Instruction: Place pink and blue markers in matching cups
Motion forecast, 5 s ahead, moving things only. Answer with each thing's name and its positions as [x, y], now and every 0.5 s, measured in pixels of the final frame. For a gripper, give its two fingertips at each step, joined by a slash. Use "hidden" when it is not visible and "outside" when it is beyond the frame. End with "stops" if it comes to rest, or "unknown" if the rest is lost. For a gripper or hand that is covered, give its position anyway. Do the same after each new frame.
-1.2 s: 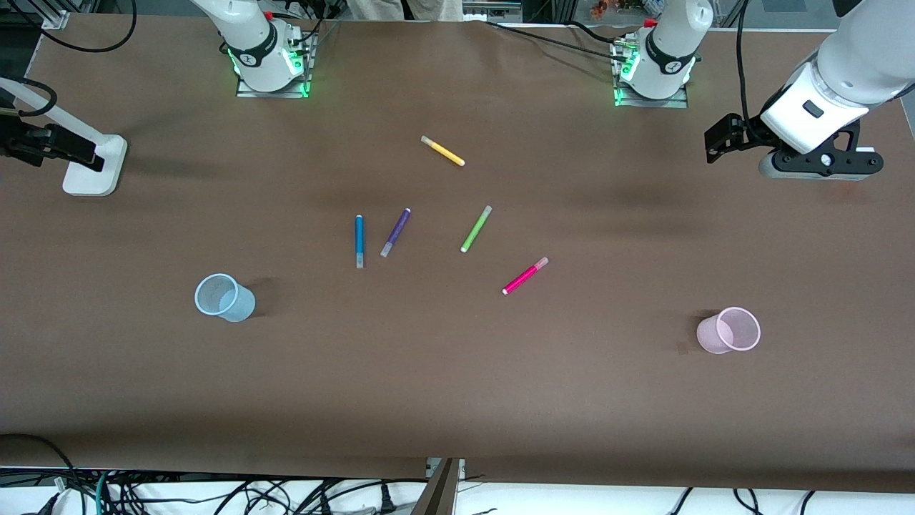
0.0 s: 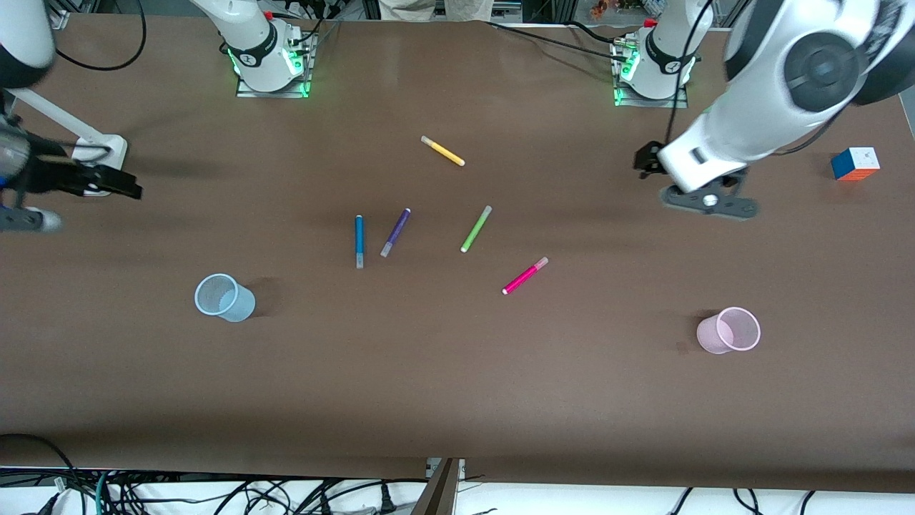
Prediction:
pink marker: [525, 276] [525, 276] [525, 276] [525, 276] [525, 276] [526, 277] [527, 278] [544, 280] [594, 283] [635, 286] hidden
robot's left gripper: [643, 173]/[694, 183] [591, 197]/[628, 223] [536, 230]/[564, 257] [522, 236]/[547, 263] [525, 244]/[548, 272] [531, 253]/[545, 270] [534, 258]/[539, 264] [545, 263]/[551, 269] [584, 254]/[590, 260] [674, 263]/[680, 271] [771, 282]/[776, 291]
robot's right gripper: [84, 191]/[136, 194] [169, 249]/[217, 247] [271, 275]/[313, 274] [326, 277]/[365, 277] [340, 267]/[377, 264] [333, 269]/[370, 262] [334, 266]/[362, 259] [337, 265]/[364, 258] [344, 262]/[369, 256] [355, 261]/[361, 260] [348, 277]/[354, 275]

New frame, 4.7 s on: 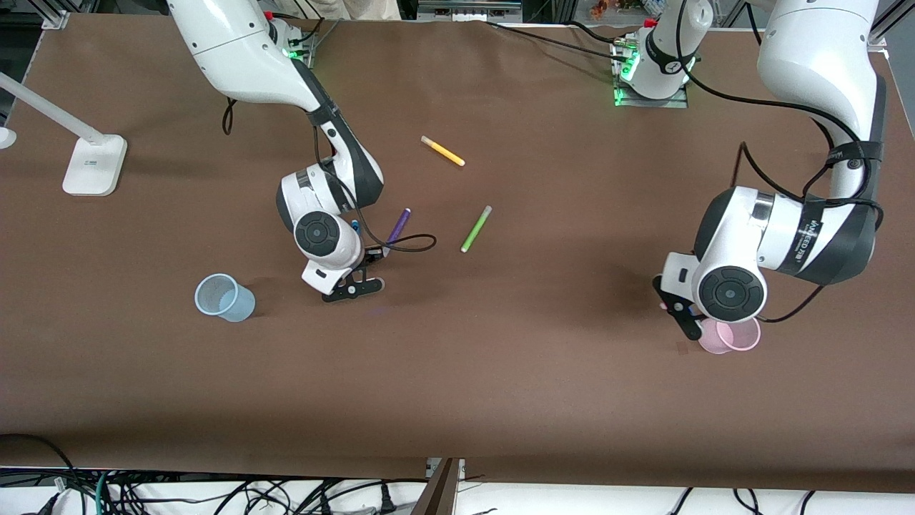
blue marker: [356, 240] hidden hidden hidden [210, 288] [212, 292] [214, 293] [222, 296] stops
pink marker: hidden hidden [791, 320] hidden hidden hidden [730, 330] [731, 323] stops
robot's left gripper: [716, 272]/[722, 281] [806, 289]/[812, 299] [803, 307]/[807, 317] [798, 310]/[803, 324] [780, 292]/[798, 336] [743, 291]/[772, 333] [722, 286]/[765, 318] [717, 264]/[768, 283] [751, 232]/[809, 236] [758, 197]/[817, 199] [759, 172]/[817, 176]
robot's right gripper: [356, 265]/[362, 264] [326, 285]/[332, 282] [271, 286]/[278, 281] [246, 289]/[250, 282] [217, 287]/[220, 280] [222, 295]/[224, 287] [223, 295]/[224, 288] [208, 312]/[218, 281] [176, 321]/[203, 287] [153, 288]/[195, 278] [106, 218]/[156, 218]

